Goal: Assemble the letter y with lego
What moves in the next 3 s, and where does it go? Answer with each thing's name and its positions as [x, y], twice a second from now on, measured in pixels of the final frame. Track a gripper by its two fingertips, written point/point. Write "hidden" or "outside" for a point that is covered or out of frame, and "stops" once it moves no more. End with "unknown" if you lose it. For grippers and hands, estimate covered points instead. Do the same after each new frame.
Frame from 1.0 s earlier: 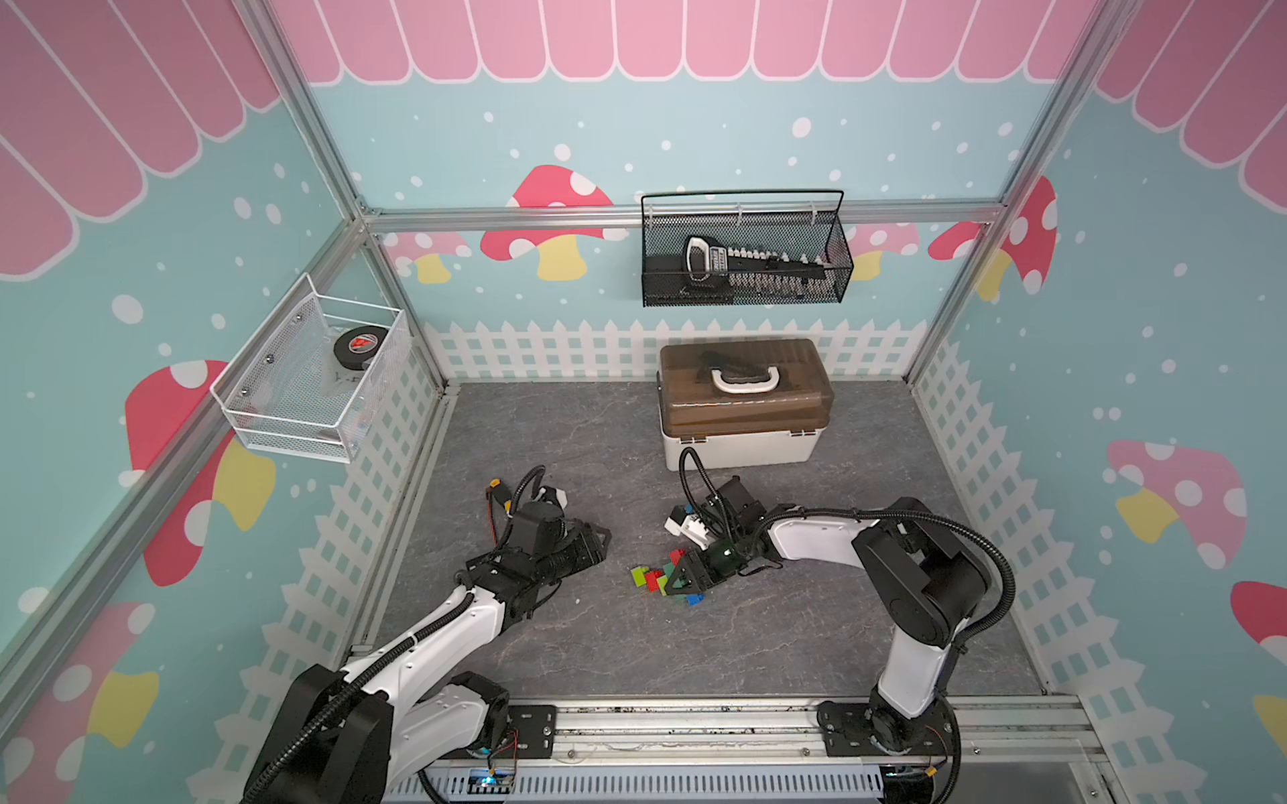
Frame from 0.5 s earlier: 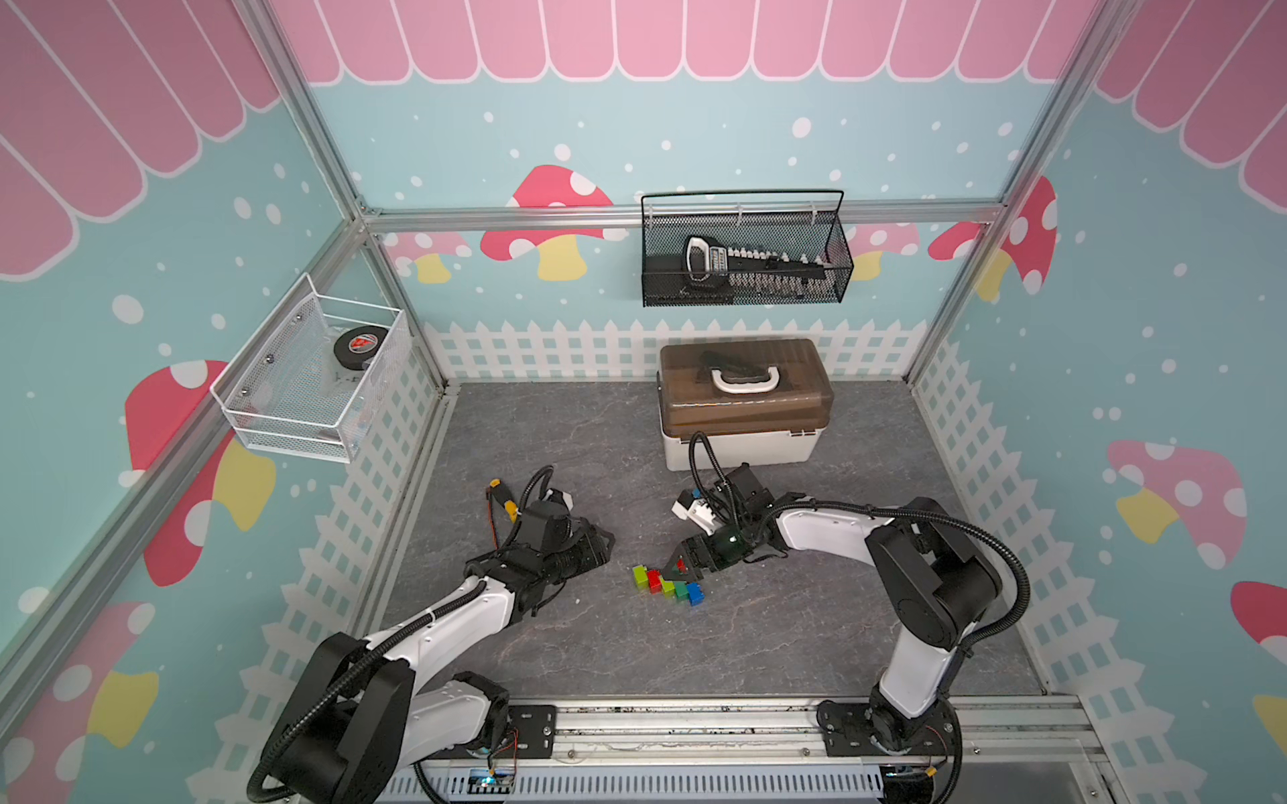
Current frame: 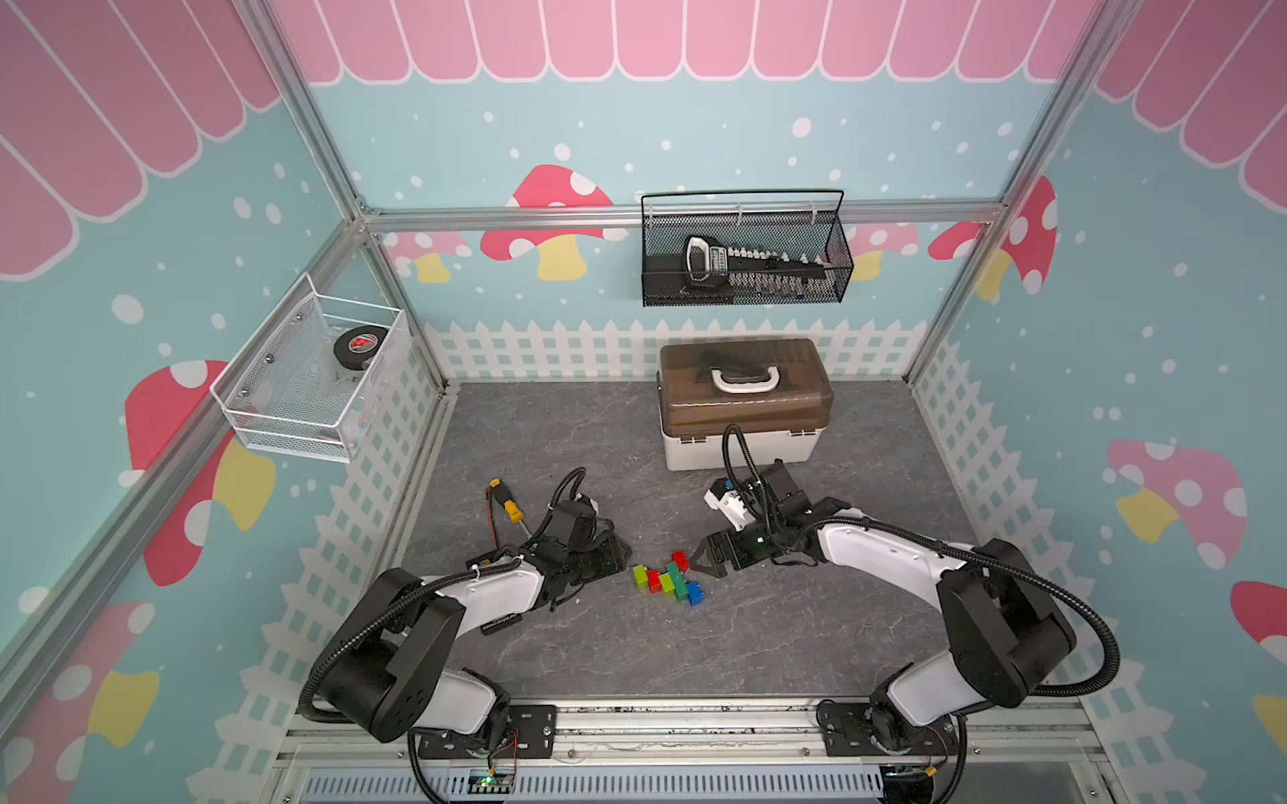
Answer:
robot's left gripper: [611, 558]/[630, 552] [629, 575]/[642, 573] [643, 602]/[657, 601] [618, 592]/[638, 589] [535, 536]/[584, 517] [475, 484]/[527, 468] [477, 490]/[527, 479]
robot's right gripper: [691, 564]/[724, 552] [702, 569]/[737, 556] [709, 568]/[745, 556] [724, 550]/[764, 538] [786, 506]/[839, 503] [862, 488]/[918, 500] [851, 489]/[903, 497]

